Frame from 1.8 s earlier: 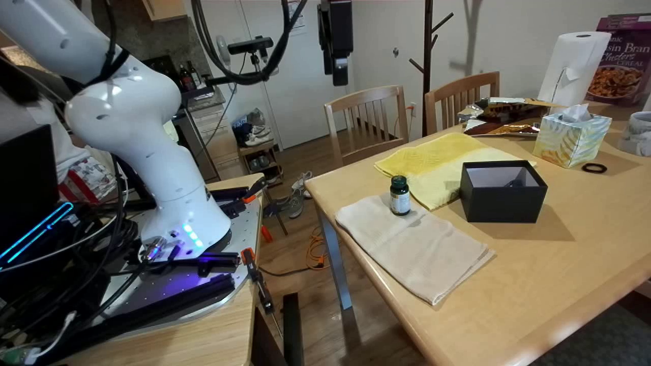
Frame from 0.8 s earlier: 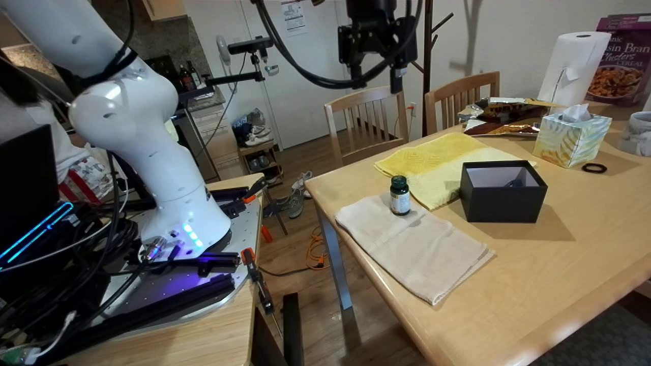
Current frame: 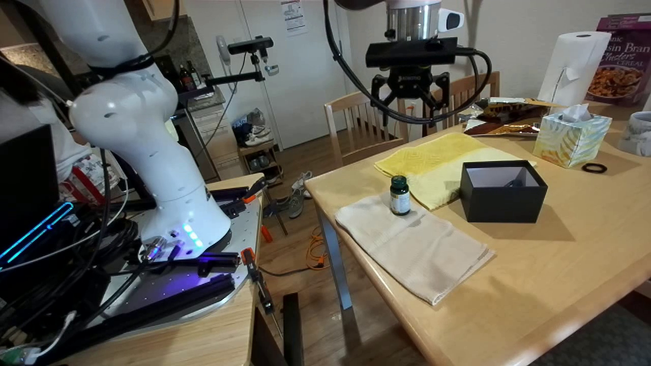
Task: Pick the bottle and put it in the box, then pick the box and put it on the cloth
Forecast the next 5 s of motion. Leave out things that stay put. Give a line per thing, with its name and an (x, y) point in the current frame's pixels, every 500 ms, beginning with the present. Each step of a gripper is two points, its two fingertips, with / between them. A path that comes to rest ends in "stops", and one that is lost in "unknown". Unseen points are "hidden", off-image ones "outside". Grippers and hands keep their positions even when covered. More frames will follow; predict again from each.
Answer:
gripper: (428, 127)/(387, 126) (419, 136)/(380, 129) (423, 132)/(383, 127) (419, 154)/(384, 150) (403, 181)/(372, 172) (408, 182)/(377, 173) (405, 177)/(374, 167) (401, 180)/(372, 166) (403, 175)/(374, 161) (399, 157)/(371, 142) (399, 174)/(376, 156)

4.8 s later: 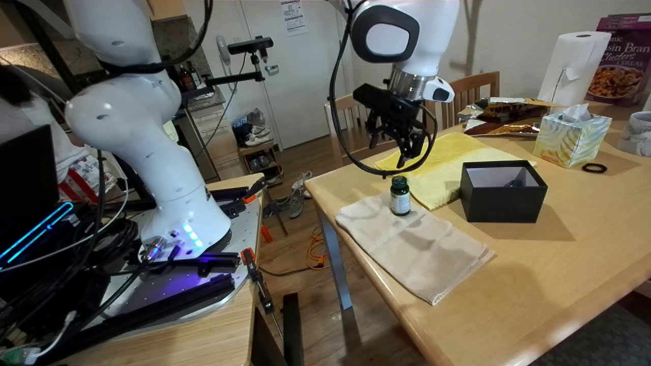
small green bottle with white label: (400, 195) (400, 195) (400, 195) (402, 193) (409, 179) (415, 165) (426, 145) (448, 126) (467, 126) (474, 139) (475, 157)
gripper: (398, 167)/(373, 150) (401, 183)/(381, 164) (401, 190)/(382, 172) (404, 195)/(388, 180) (404, 193)/(392, 183) (416, 172)/(401, 164) (431, 138)/(413, 133) (456, 114)/(435, 114) (480, 113)/(457, 113) (484, 141)/(461, 136) (488, 150)/(466, 144)

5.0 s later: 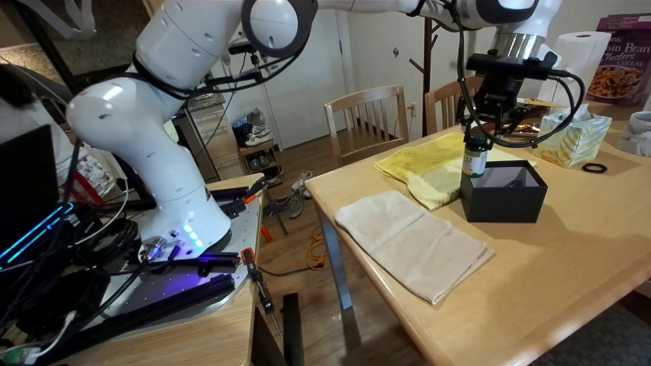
small green bottle with white label: (475, 157) (482, 158) (479, 162) (480, 161) (462, 163) (456, 183) (453, 185) (450, 188) stops
black open box: (503, 191) (502, 191) (500, 193) (499, 194) (475, 200) (471, 200) stops
gripper: (488, 150)/(466, 144) (495, 151)/(473, 145) (492, 156)/(470, 150) (494, 155)/(472, 149) (475, 158)/(454, 151) (466, 182)/(448, 173) (468, 189)/(446, 179) (478, 186)/(445, 171) (490, 159)/(454, 147) (478, 126)/(441, 114) (468, 148)/(434, 135)

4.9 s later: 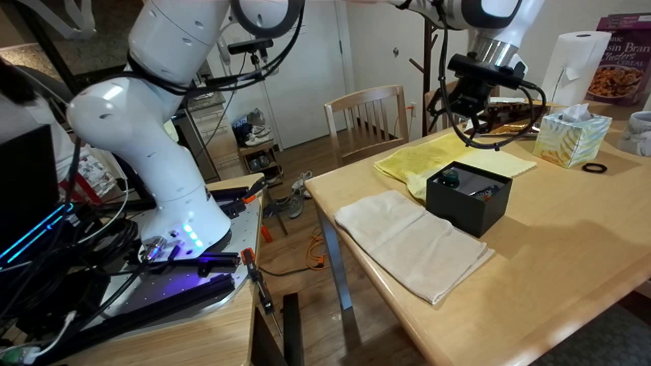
gripper: (465, 146)/(431, 132) (480, 156)/(445, 147) (483, 155)/(448, 147) (494, 163)/(459, 154) (478, 176)/(446, 164) (461, 173)/(431, 161) (452, 178)/(422, 166) (448, 182)/(420, 170) (441, 189)/(415, 174) (430, 184)/(415, 176) (425, 181)/(422, 179)

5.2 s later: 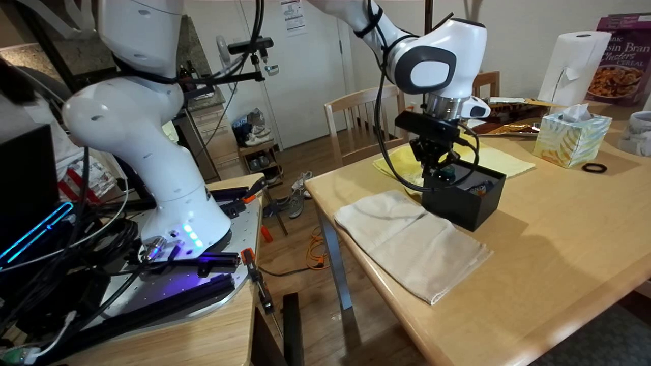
small green bottle with white label: (444, 185) (459, 171) (475, 157) (488, 143) (494, 131) (493, 127) (467, 149) (441, 172) (415, 191) (403, 198) (414, 196)
black open box: (463, 193) (481, 179) (498, 164) (514, 150) (523, 138) (524, 135) (493, 162) (463, 189) (430, 206) (413, 210) (428, 206)
beige folded cloth: (413, 244) (413, 244) (413, 244) (413, 244) (413, 244) (413, 244) (413, 244) (413, 244) (413, 244) (411, 245) (425, 238)
gripper: (427, 179)/(425, 178) (438, 171)/(437, 170) (459, 156)/(458, 156) (473, 135)/(472, 135) (476, 117)/(475, 117) (483, 118)/(481, 118) (470, 141)/(469, 140) (432, 166)/(430, 166) (397, 180)/(396, 179) (376, 183)/(375, 182) (395, 187)/(394, 186)

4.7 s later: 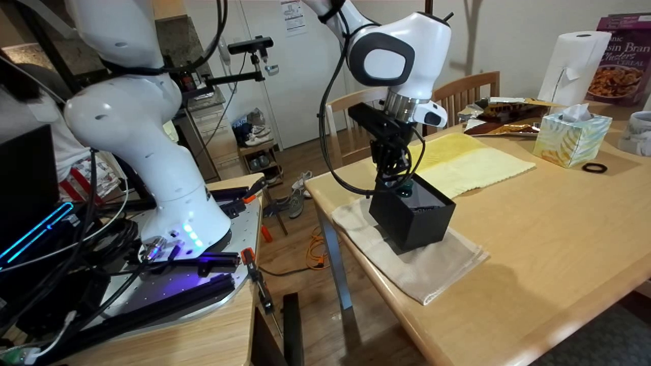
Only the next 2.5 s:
small green bottle with white label: (402, 198) (421, 195) stops
black open box: (411, 210) (437, 204) stops
beige folded cloth: (409, 245) (434, 233) stops
gripper: (380, 184)/(379, 183) (402, 187)/(401, 186) (407, 192)/(397, 188) (418, 193)/(393, 184) (429, 178)/(395, 168) (415, 148)/(380, 138)

